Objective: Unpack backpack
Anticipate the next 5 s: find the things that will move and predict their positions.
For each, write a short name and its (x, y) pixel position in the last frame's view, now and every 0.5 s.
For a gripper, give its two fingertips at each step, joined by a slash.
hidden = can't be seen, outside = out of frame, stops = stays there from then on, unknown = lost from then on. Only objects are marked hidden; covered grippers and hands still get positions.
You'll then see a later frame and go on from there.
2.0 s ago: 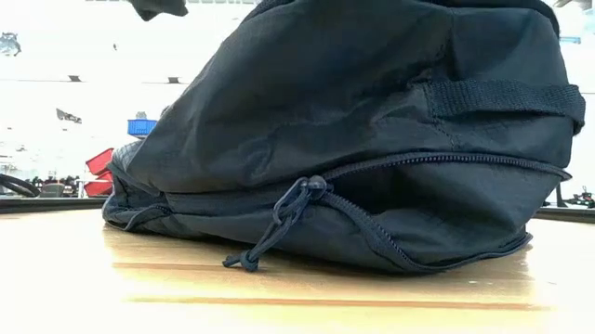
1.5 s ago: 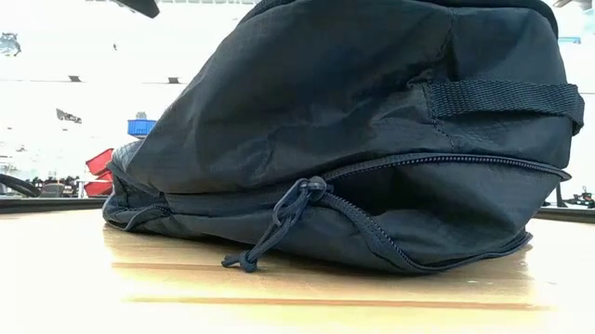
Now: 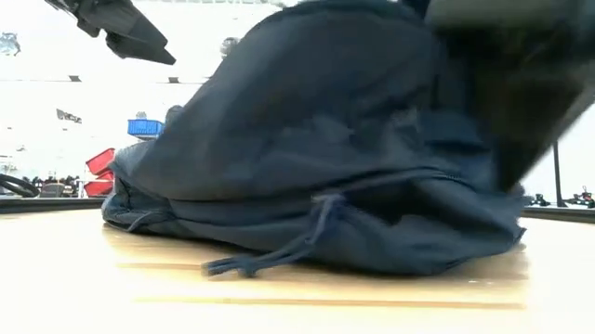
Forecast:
dark blue zippered bag: (330, 156) (307, 163) (284, 170) (270, 174) (274, 166) (284, 144) (260, 163) (260, 163) (263, 166) (265, 171) (267, 174)
left gripper: (166, 43)/(175, 63) (176, 50)/(179, 72) (186, 58)/(184, 81) (191, 58)/(188, 83) (190, 51)/(190, 78) (189, 51)/(190, 74) (185, 49)/(190, 77) (143, 44)/(156, 71) (136, 49)/(150, 72) (136, 51)/(150, 72) (140, 45)/(153, 68)
right gripper: (505, 191)/(483, 172) (479, 147)/(464, 133) (453, 103)/(445, 94) (418, 96)/(405, 89) (391, 92)/(368, 83) (396, 7)/(385, 0) (373, 33)/(368, 27) outside (232, 117)/(238, 108) (238, 129)/(241, 120) (229, 136)/(233, 130)

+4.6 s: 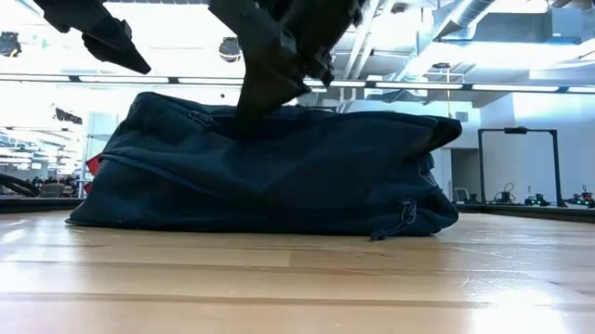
left gripper: (136, 51)/(150, 72) (140, 44)/(153, 68) (141, 43)/(154, 67) stops
right gripper: (239, 132)/(242, 123) (228, 137)/(233, 130) (226, 139)/(232, 135) (227, 145)/(235, 143) (221, 149)/(229, 147) (215, 153)/(223, 151) (211, 155)/(218, 153) (213, 150)/(217, 146) (174, 85)/(171, 80) (182, 57)/(177, 51) (193, 23)/(188, 16)

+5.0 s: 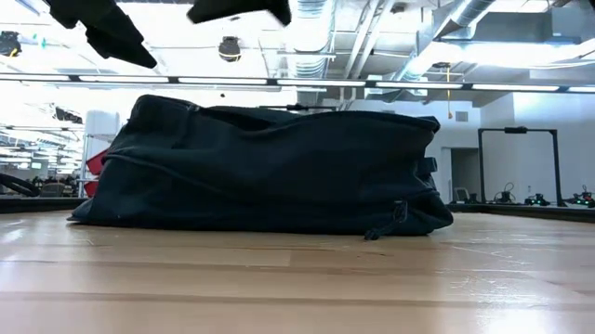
dark blue zippered bag: (262, 172) (262, 172) (263, 171) (266, 165) (269, 160) (268, 161) (258, 171) (254, 170) (254, 170) (258, 159) (261, 146)
left gripper: (143, 40)/(156, 66) (143, 41)/(156, 66) (143, 43)/(156, 66) (144, 43)/(157, 66) (145, 43)/(158, 67) (146, 43)/(158, 67) (146, 43)/(158, 67) (99, 59)/(142, 72) (111, 126)/(160, 101) (132, 109)/(152, 97) (143, 80)/(154, 73)
right gripper: (193, 23)/(188, 16) (305, 82)/(292, 77) (394, 128)/(375, 123) (393, 116)/(379, 109) (393, 104)/(383, 95) (396, 115)/(387, 105) (394, 160)/(382, 147) (381, 161)/(376, 148) (382, 158)/(379, 145) (386, 125)/(382, 114) (324, 93)/(320, 83)

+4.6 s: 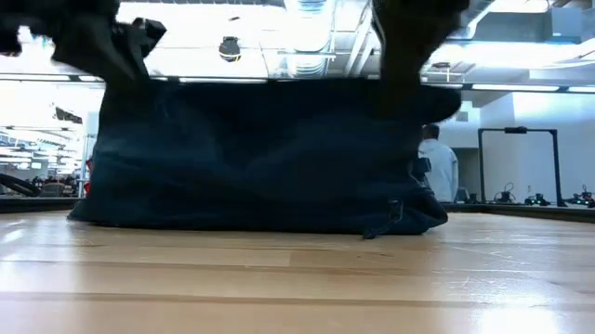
dark blue zippered bag: (258, 157) (262, 143) (265, 130) (266, 123) (263, 127) (251, 138) (240, 148) (232, 148) (226, 156) stops
left gripper: (136, 100)/(149, 94) (144, 75)/(155, 68) (153, 50)/(162, 43) (159, 35)/(166, 28) (162, 33)/(168, 27) (138, 66)/(144, 59) (113, 99)/(120, 92) (116, 77)/(124, 71) (134, 12)/(140, 4) (247, 39)/(253, 32) (282, 117)/(301, 94)
right gripper: (387, 117)/(383, 106) (308, 87)/(304, 77) (229, 57)/(225, 48) (190, 48)/(175, 40) (209, 71)/(169, 63) (266, 56)/(244, 51) (323, 41)/(318, 38) (433, 65)/(426, 61) (416, 68)/(409, 64) (386, 69)/(378, 65) (378, 66)/(371, 62)

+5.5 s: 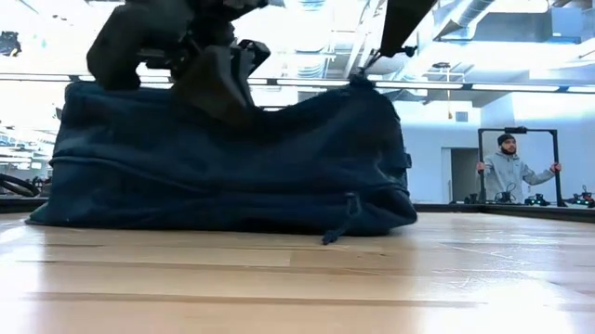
dark blue zippered bag: (226, 161) (208, 140) (194, 123) (193, 123) (182, 140) (184, 136) (185, 135) (184, 138) (170, 117) (154, 109) (143, 105)
left gripper: (249, 127)/(258, 118) (171, 76)/(190, 67) (112, 35)/(137, 25) (128, 32)/(146, 21) (146, 19)/(158, 14) (216, 19)/(222, 11) (248, 68)/(256, 44) (251, 92)/(256, 76) (162, 26)/(172, 19) outside outside
right gripper: (389, 58)/(381, 54) (365, 58)/(356, 53) (337, 47)/(327, 42) (303, 9)/(295, 3) (315, 26)/(306, 20) (318, 28)/(310, 22) (321, 19)/(312, 13) (323, 5)/(315, 2) (332, 6)/(324, 1) (345, 9)/(338, 3) (356, 11)/(351, 6)

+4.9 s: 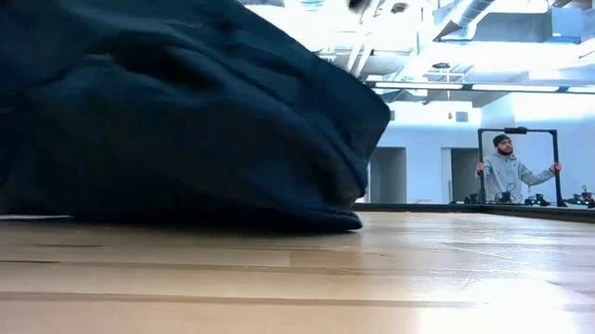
dark blue zippered bag: (141, 106) (150, 102) (159, 101) (161, 102) (157, 103) (153, 104) (149, 105) (149, 106) (145, 105) (151, 103) (167, 102)
left gripper: outside (23, 60)/(42, 42) (57, 41)/(72, 25) (79, 27)/(93, 13) (66, 32)/(81, 17) (45, 41)/(61, 25) (23, 51)/(42, 32) (26, 45)/(43, 28) (21, 47)/(38, 31) (40, 38)/(55, 24) (79, 19)/(93, 7)
right gripper: (356, 11)/(351, 6) outside (258, 7)/(251, 0) (251, 14)/(242, 7) outside outside outside (245, 18)/(235, 8) (223, 28)/(214, 17) outside outside

